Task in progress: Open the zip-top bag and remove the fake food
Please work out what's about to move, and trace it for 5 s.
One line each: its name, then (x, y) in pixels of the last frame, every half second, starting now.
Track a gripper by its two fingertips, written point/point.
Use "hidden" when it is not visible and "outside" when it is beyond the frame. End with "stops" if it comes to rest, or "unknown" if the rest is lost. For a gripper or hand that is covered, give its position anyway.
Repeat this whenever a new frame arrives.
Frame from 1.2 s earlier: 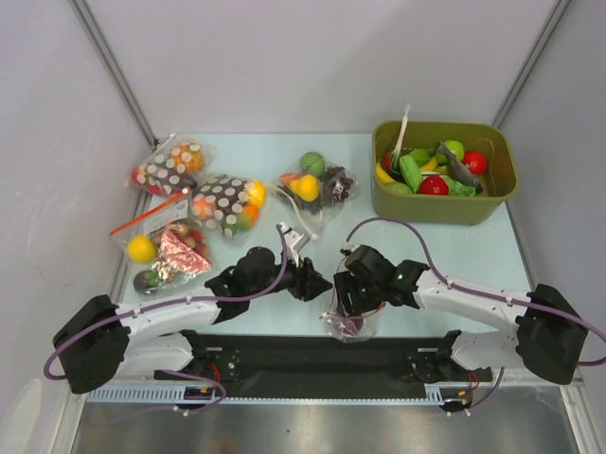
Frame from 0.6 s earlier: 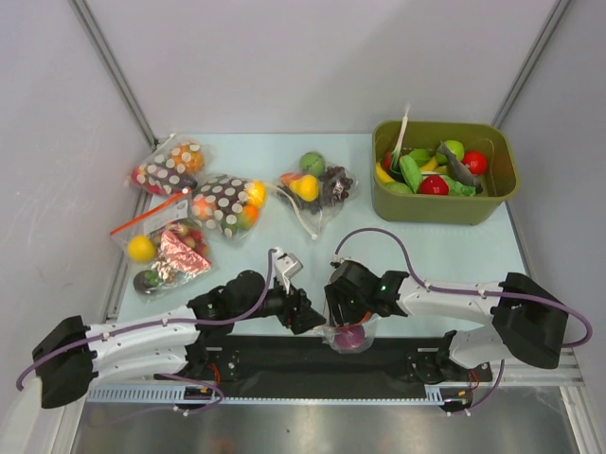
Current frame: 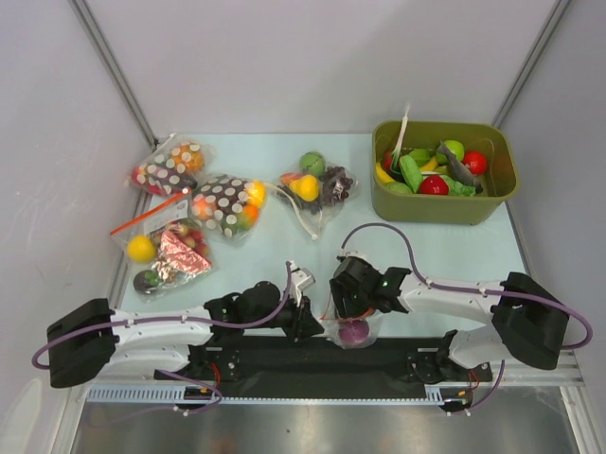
clear zip-top bag with orange zipper: (350, 319) (352, 291) (352, 300) (351, 313) (350, 323) (353, 321) (359, 294) (362, 293) (343, 262) (337, 255) (336, 253)
purple fake onion: (353, 332) (349, 311) (344, 322) (339, 336) (336, 344) hidden (347, 273) (342, 255) (362, 223) (446, 175) (469, 179)
robot's left gripper: (322, 327)/(324, 329) (322, 288)/(322, 288) (317, 292)/(317, 292) (315, 297)/(315, 297) (314, 300)/(314, 300) (311, 296)/(311, 296) (318, 283)/(318, 283) (320, 281)/(320, 281) (305, 261)/(305, 261) (297, 260)/(297, 260) (296, 262)/(296, 262)
robot's right gripper: (337, 314)/(357, 310) (336, 282)/(357, 279) (335, 306)/(357, 301) (326, 325)/(351, 318) (321, 347)/(346, 335) (325, 334)/(349, 324) (336, 282)/(359, 276) (330, 266)/(350, 260) (350, 231)/(368, 227) (434, 171)/(455, 179) (468, 169)/(491, 183)

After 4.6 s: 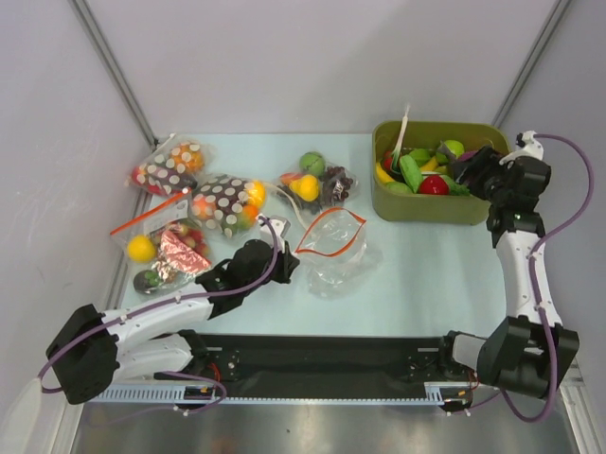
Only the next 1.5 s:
purple fake onion: (469, 163) (469, 184) stops
robot's left gripper: (297, 260)/(297, 260) (295, 261)/(295, 261) (279, 256)/(305, 265) (263, 245)/(292, 254)
robot's right gripper: (454, 166)/(475, 176) (468, 168)/(495, 184) (461, 171)/(491, 185) (425, 198)/(457, 205)

